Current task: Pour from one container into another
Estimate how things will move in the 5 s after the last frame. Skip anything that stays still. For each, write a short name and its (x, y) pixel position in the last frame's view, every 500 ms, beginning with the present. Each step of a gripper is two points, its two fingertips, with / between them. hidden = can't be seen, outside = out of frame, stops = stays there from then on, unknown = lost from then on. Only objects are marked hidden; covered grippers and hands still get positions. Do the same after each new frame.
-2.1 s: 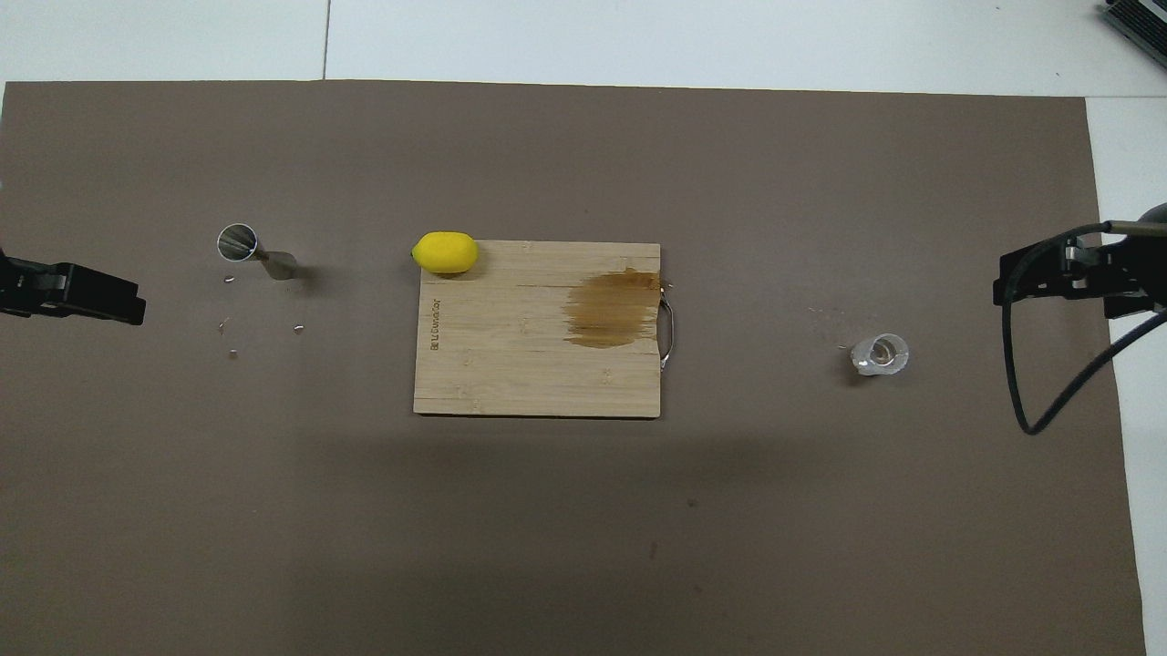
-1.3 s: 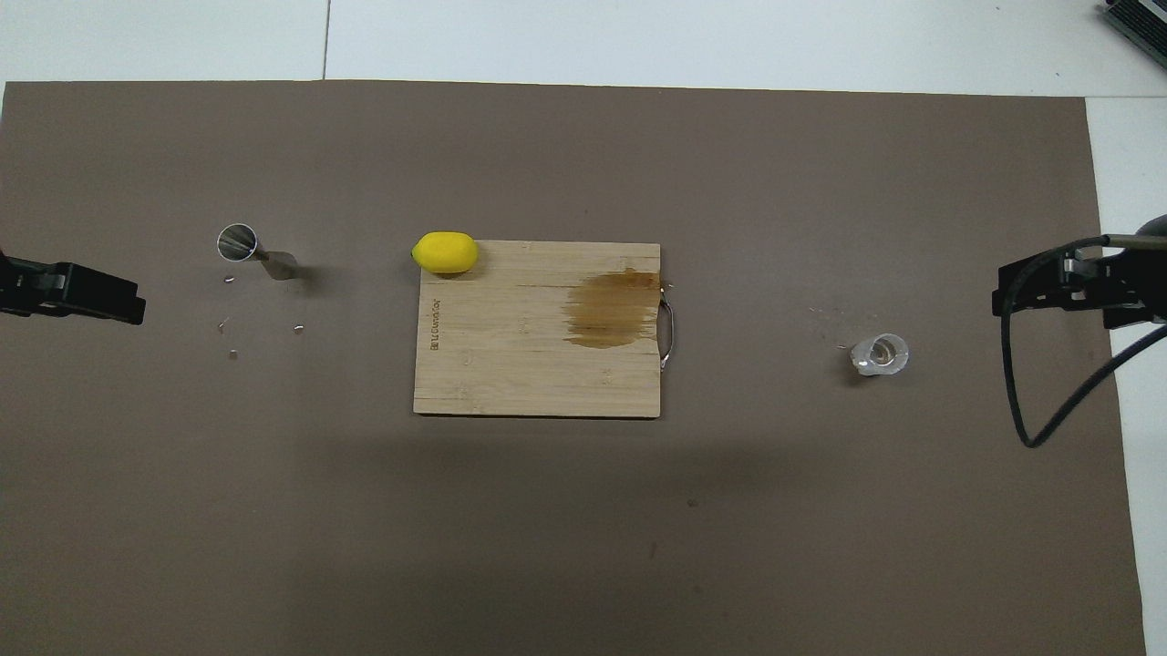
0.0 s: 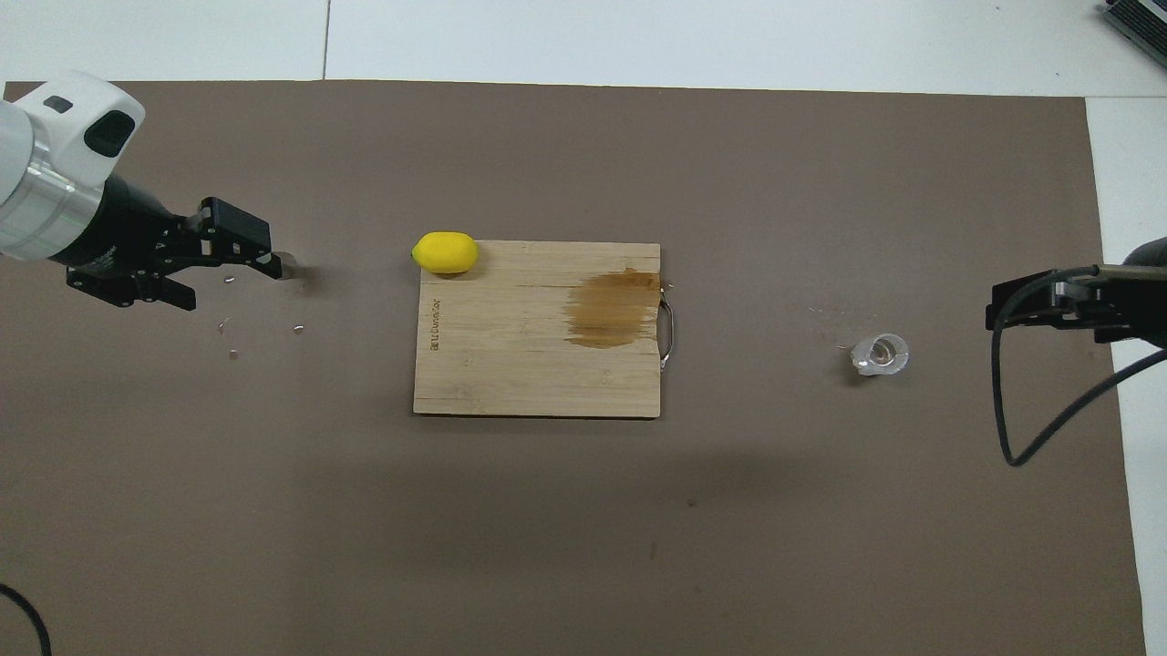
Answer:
robot's left gripper: (270, 272)/(188, 300) (248, 214)/(213, 289) (190, 192)/(193, 265) (201, 219)/(215, 278) (220, 227)/(237, 284) (229, 232)/(245, 287) (237, 240)/(250, 284) (229, 230)/(244, 273) (228, 227)/(245, 271) (234, 229)/(249, 269) (243, 232)/(253, 264)
robot's right gripper: (1100, 328)/(997, 317) (1091, 343)/(990, 332) (1078, 331)/(979, 319) (1061, 304)/(966, 292) (1060, 304)/(964, 292) (1059, 304)/(964, 292) (1049, 305)/(953, 293) (1049, 304)/(953, 293) (1049, 304)/(953, 293) (1039, 305)/(944, 293) (1039, 307)/(944, 295)

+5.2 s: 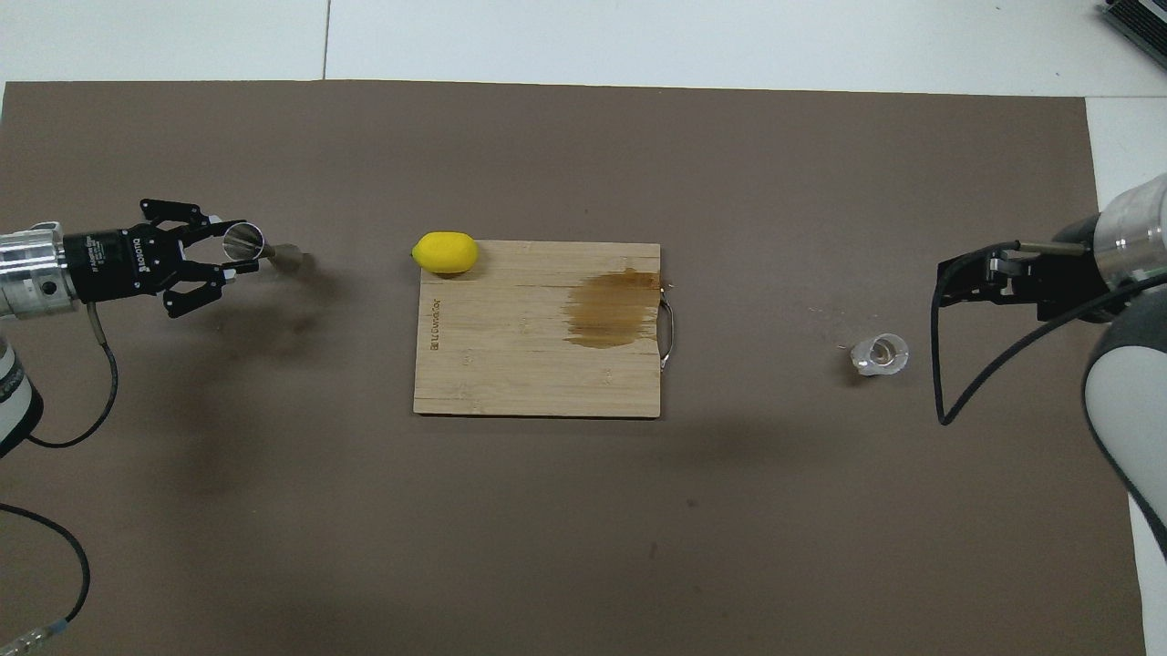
steel jigger: (259, 248) (288, 228) (399, 224) (502, 233) (589, 248) (611, 280) (616, 287) (613, 293) stops
robot's left gripper: (243, 227)/(252, 261) (275, 204)/(282, 246) (396, 197)/(403, 240) (505, 178)/(523, 216) (582, 232)/(602, 264) (604, 262)/(622, 292) (610, 269)/(628, 299) (588, 253)/(621, 306) (557, 235)/(582, 298) (493, 211)/(501, 288) (419, 226)/(381, 297)
robot's right gripper: (1039, 308)/(944, 295) (1042, 308)/(947, 294) (1043, 308)/(948, 294) (1045, 308)/(950, 293) (1045, 307)/(950, 292) (1066, 313)/(974, 276) (1025, 316)/(967, 252) (993, 332)/(965, 258) (960, 348)/(947, 280) (935, 368)/(924, 304) (919, 376)/(910, 314)

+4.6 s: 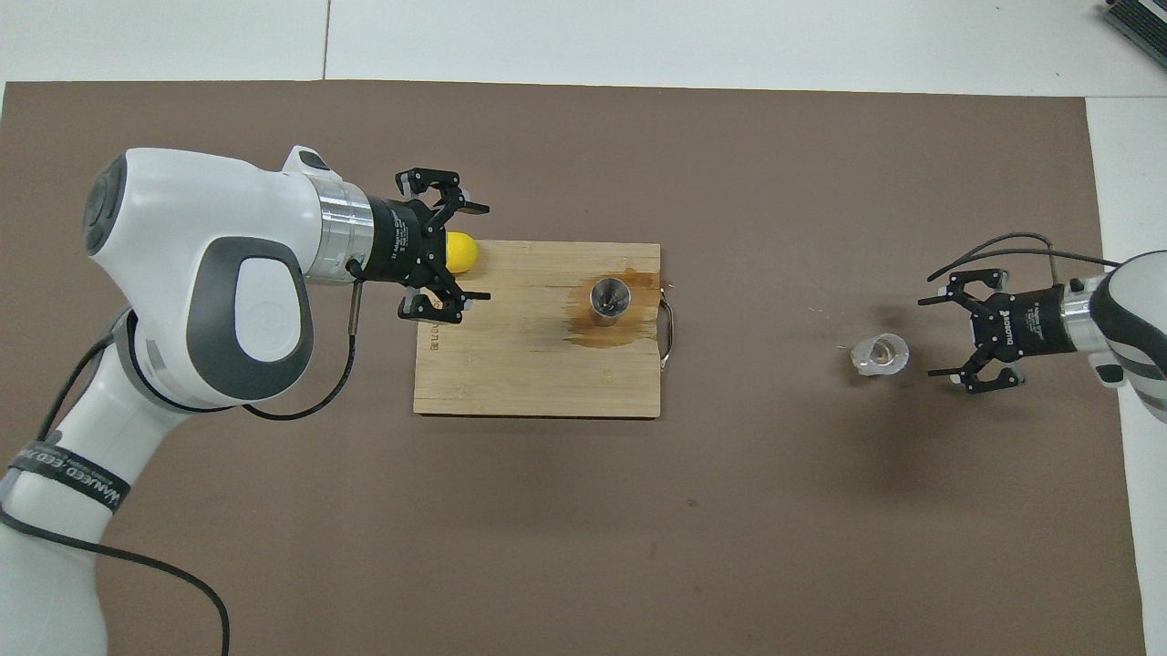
small clear glass: (881, 355) (881, 355) (881, 355) (881, 355) (876, 357) (868, 331) (825, 293) (777, 259) (727, 243) (680, 247) (656, 261)
robot's left gripper: (480, 211)/(483, 290) (391, 225)/(339, 288) (265, 290)/(173, 286) (149, 335)/(39, 325) stops
robot's right gripper: (930, 369)/(920, 305) (914, 381)/(904, 319) (893, 390)/(882, 328) (883, 388)/(872, 328) (870, 374)/(864, 341) (865, 350)/(860, 316) (817, 309)/(815, 273) (770, 284)/(769, 246) (729, 268)/(730, 230) (682, 272)/(682, 233) (672, 284)/(669, 246)

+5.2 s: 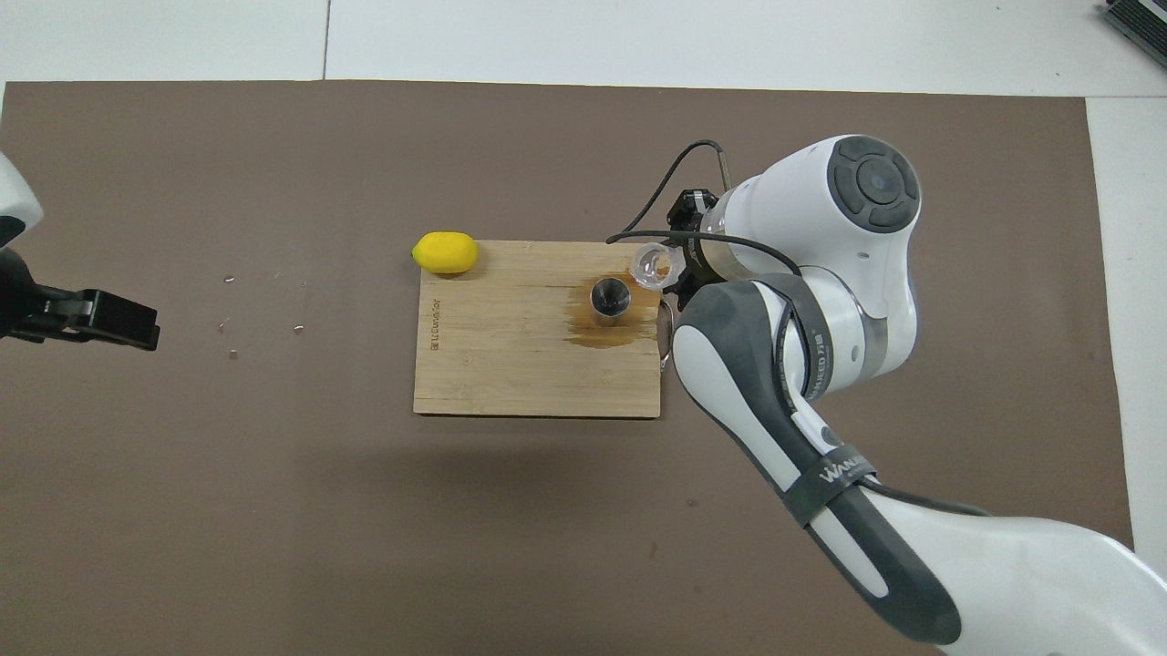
small clear glass: (653, 266) (647, 275) (643, 281) (636, 284) (634, 286) (634, 285) (645, 274) (685, 255) (757, 267) (828, 317) (865, 342)
robot's right gripper: (671, 287)/(666, 249) (667, 291)/(658, 254) (670, 292)/(658, 256) (664, 294)/(650, 258) (665, 294)/(650, 259) (669, 290)/(654, 254) (665, 288)/(655, 251) (693, 276)/(688, 238) (763, 287)/(759, 252) (834, 337)/(827, 303) (871, 363)/(863, 330)

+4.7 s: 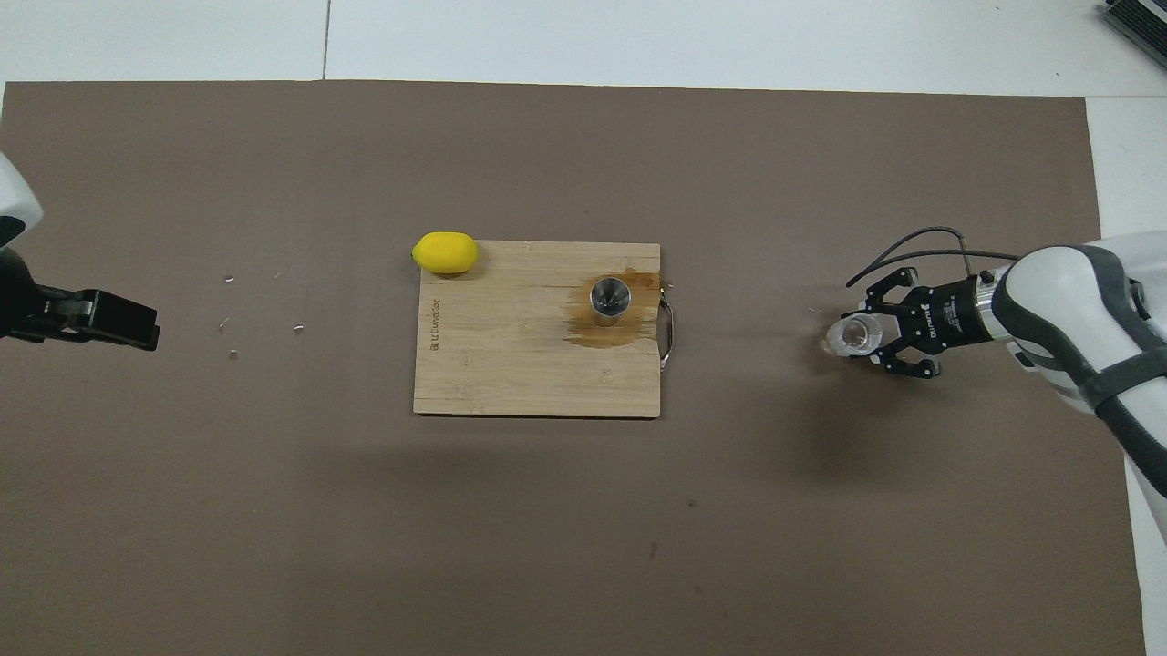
small clear glass: (853, 335) (872, 346) (884, 354) stops
robot's right gripper: (852, 351)/(844, 318) (875, 365)/(867, 332) (898, 377)/(885, 316) (963, 367)/(945, 302) (966, 363)/(914, 314) (934, 347)/(858, 325) (1051, 308)/(951, 289) (1063, 326)/(960, 312) (1054, 339)/(953, 324) stops

